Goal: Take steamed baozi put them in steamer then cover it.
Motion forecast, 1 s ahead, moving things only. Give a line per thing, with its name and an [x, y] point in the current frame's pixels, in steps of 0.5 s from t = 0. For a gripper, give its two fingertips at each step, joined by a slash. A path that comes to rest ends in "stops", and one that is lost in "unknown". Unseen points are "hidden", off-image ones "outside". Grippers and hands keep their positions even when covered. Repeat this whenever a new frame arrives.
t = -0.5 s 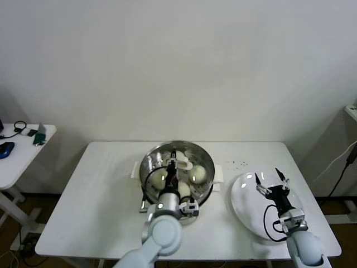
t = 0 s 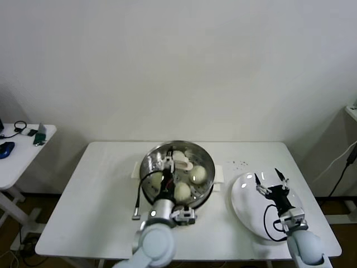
robot's left gripper: [170, 150]/[172, 163] [157, 150]/[164, 167] [104, 158]/[123, 170]

